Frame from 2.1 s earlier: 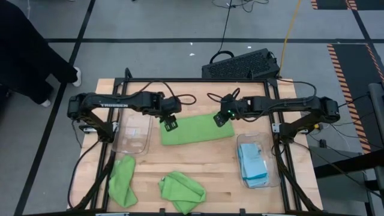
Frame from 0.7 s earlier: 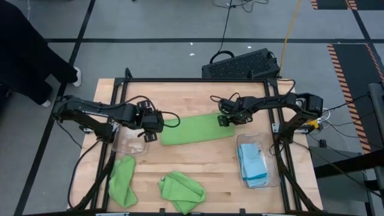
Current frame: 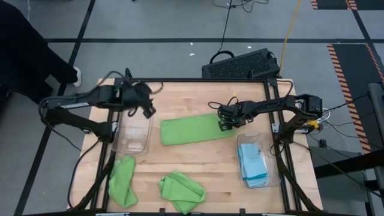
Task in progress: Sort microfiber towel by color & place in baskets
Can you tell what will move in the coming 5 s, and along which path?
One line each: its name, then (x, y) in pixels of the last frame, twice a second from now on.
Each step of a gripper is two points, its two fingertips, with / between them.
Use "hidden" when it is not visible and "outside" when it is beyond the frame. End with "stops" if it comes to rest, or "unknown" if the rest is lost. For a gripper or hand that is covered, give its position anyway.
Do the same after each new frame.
folded green towel: (197, 128) (202, 128) (212, 122) (221, 118) stops
robot's left gripper: (147, 91)/(154, 99) (152, 77)/(159, 84) (151, 77)/(159, 83) (170, 91)/(176, 99) (211, 108)/(214, 116) (228, 124)/(229, 132) (225, 124)/(226, 126) (229, 122)/(229, 122) (227, 128)/(227, 129) (216, 115)/(218, 121) (171, 93)/(175, 100)
robot's right gripper: (228, 127)/(234, 125) (234, 121)/(234, 121) (246, 108)/(246, 108) (248, 102)/(248, 102) (244, 103)/(244, 103) (242, 104)/(242, 104) (240, 104)/(240, 104) (239, 107)/(239, 107) (239, 108)/(239, 108) (239, 104)/(239, 104) (247, 104)/(247, 104)

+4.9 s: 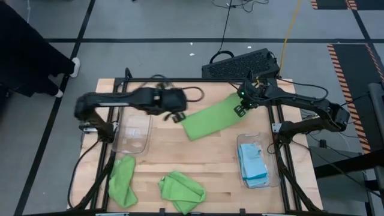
folded green towel: (216, 117) (228, 113) (221, 116) (218, 118) (215, 119) (213, 120) (212, 121) (212, 122) (211, 122) (208, 121) (206, 121)
robot's left gripper: (178, 95)/(182, 102) (161, 90)/(164, 96) (160, 95)/(164, 101) (161, 95)/(165, 101) (163, 92)/(167, 98) (163, 92)/(167, 98) (163, 92)/(167, 98) (164, 94)/(168, 100) (164, 94)/(168, 100) (173, 102)/(176, 108) (176, 113)/(179, 120)
robot's right gripper: (242, 103)/(242, 103) (252, 98)/(252, 98) (237, 102)/(237, 102) (229, 107)/(229, 107) (216, 116)/(216, 116) (214, 121)/(214, 121) (209, 123)/(209, 123) (203, 126)/(206, 124) (208, 122)/(213, 119) (196, 127)/(199, 125) (195, 126)/(199, 123)

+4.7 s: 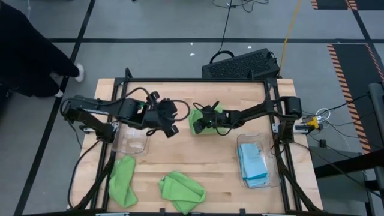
robot's left gripper: (174, 107)/(177, 113) (176, 112)/(179, 119) (177, 111)/(180, 117) (175, 116)/(178, 122) (176, 120)/(179, 126) (177, 116)/(184, 120) (190, 116)/(200, 121) (188, 122)/(197, 124) (186, 122)/(195, 122) (190, 121)/(195, 120) (189, 121)/(192, 121)
robot's right gripper: (194, 123)/(197, 121) (196, 134)/(198, 129) (195, 132)/(197, 127) (197, 129)/(198, 124) (194, 129)/(196, 124) (208, 108)/(211, 102) (219, 107)/(222, 102) (221, 112)/(223, 107) stops

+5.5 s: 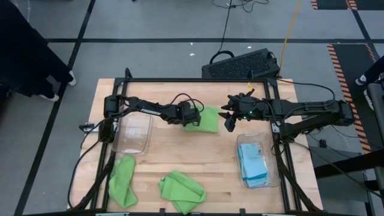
folded green towel: (202, 119) (187, 116) (178, 112) (159, 101) (141, 101) (141, 113) (140, 123) (138, 133) (136, 140) stops
robot's left gripper: (186, 118)/(186, 118) (176, 112)/(176, 112) (168, 106)/(168, 106) (148, 97)/(148, 97) (131, 99)/(132, 99) (132, 119)/(132, 119) (133, 131)/(133, 131) (128, 142)/(130, 141) (124, 141)/(133, 138) (125, 130)/(132, 128) (117, 148)/(121, 149)
robot's right gripper: (219, 113)/(221, 108) (218, 117)/(220, 111) (217, 116)/(219, 110) (217, 118)/(218, 113) (216, 121)/(218, 116) (214, 121)/(215, 115) (215, 125)/(217, 120) (215, 125)/(217, 120) (214, 117)/(216, 112) stops

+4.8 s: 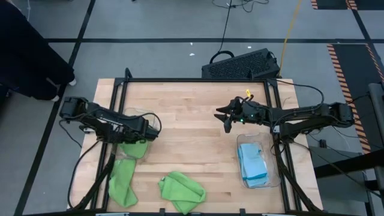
robot's left gripper: (120, 142)/(125, 142) (126, 143)/(130, 144) (163, 119)/(166, 122) (154, 148)/(155, 155) (155, 178)/(154, 185) (163, 181)/(160, 187) (158, 185)/(156, 192) (158, 196)/(157, 204) (155, 178)/(158, 189) (167, 181)/(167, 187) (171, 195)/(171, 196)
robot's right gripper: (214, 114)/(216, 110) (214, 116)/(216, 111) (209, 120)/(210, 113) (188, 167)/(189, 160) (188, 189)/(189, 183) (191, 191)/(193, 184) (194, 193)/(195, 187) (204, 214)/(204, 206) (205, 214)/(206, 201) outside/(211, 206) (209, 209)/(209, 196)

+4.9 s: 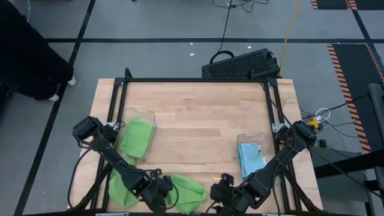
crumpled green towel: (184, 193) (182, 186) (184, 186) (187, 188) (186, 188) (184, 191) (182, 191) (182, 191) (183, 190) (186, 175) (181, 138)
robot's left gripper: (168, 192)/(168, 193) (181, 178)/(181, 178) (182, 179)/(182, 179) (186, 186)/(186, 187) (184, 203)/(184, 203) outside (181, 215)/outside outside outside (177, 200)/(177, 201) (163, 143)/(163, 143)
robot's right gripper: (213, 207)/(214, 195) (191, 197)/(189, 184) (191, 191)/(186, 180) (194, 191)/(190, 183) (217, 184)/(214, 178) (193, 179)/(193, 171) (188, 189)/(188, 179) (190, 190)/(190, 182) (188, 179)/(188, 179) (195, 151)/(195, 151) (194, 105)/(194, 105)

